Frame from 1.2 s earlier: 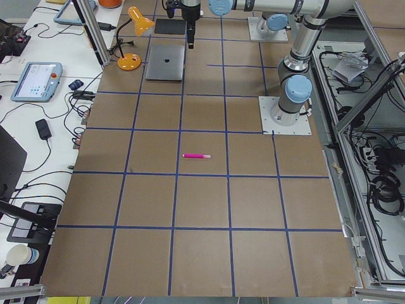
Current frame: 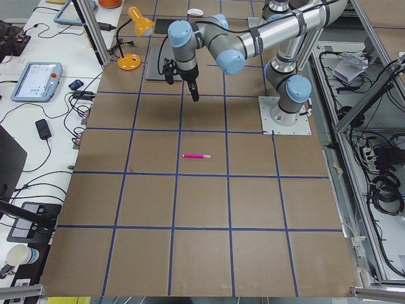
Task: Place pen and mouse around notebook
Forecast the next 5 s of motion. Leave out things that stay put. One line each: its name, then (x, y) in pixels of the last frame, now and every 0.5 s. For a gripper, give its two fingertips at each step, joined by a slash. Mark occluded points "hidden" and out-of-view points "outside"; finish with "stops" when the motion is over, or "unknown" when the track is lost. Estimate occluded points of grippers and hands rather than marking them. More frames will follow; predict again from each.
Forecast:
pink pen: (197, 156) (197, 156) (197, 156) (197, 156) (197, 156) (197, 156) (198, 149) (200, 122) (202, 95) (202, 73) (203, 63)
white computer mouse: (196, 12) (196, 12) (196, 12) (196, 12) (196, 12) (196, 12) (196, 12) (196, 12) (196, 12) (192, 10) (183, 12)
left gripper: outside outside outside outside outside outside (193, 16)/(193, 11) (194, 15)/(194, 11) (195, 15)/(195, 11) (191, 14)/(191, 10) (183, 16)/(183, 12)
right gripper: (196, 101)/(194, 95) (196, 124)/(195, 117) (196, 147)/(195, 138) (196, 170)/(196, 160) (196, 167)/(196, 159) (197, 165)/(197, 159) (199, 155)/(199, 151) (203, 126)/(202, 122) (206, 96)/(204, 93) (206, 73)/(204, 71) (206, 62)/(203, 61)

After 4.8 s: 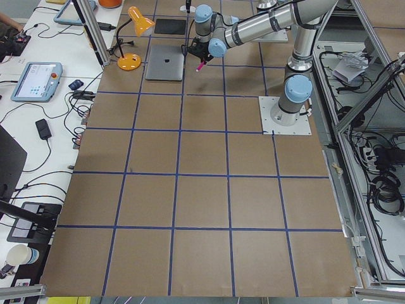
white computer mouse: (188, 9) (178, 17) (174, 21) (173, 24) stops
left gripper: (188, 13)/(188, 9) (178, 21)/(178, 17) (174, 25)/(174, 21) (173, 27)/(173, 23) outside outside outside outside outside outside outside
right gripper: (205, 63)/(202, 62) (207, 60)/(204, 59) (207, 60)/(204, 60) (204, 63)/(201, 62) (203, 64)/(199, 63) (201, 65)/(197, 63) (199, 65)/(195, 63) (203, 76)/(200, 72) (207, 84)/(204, 80) (206, 73)/(205, 68) (203, 64)/(202, 59)

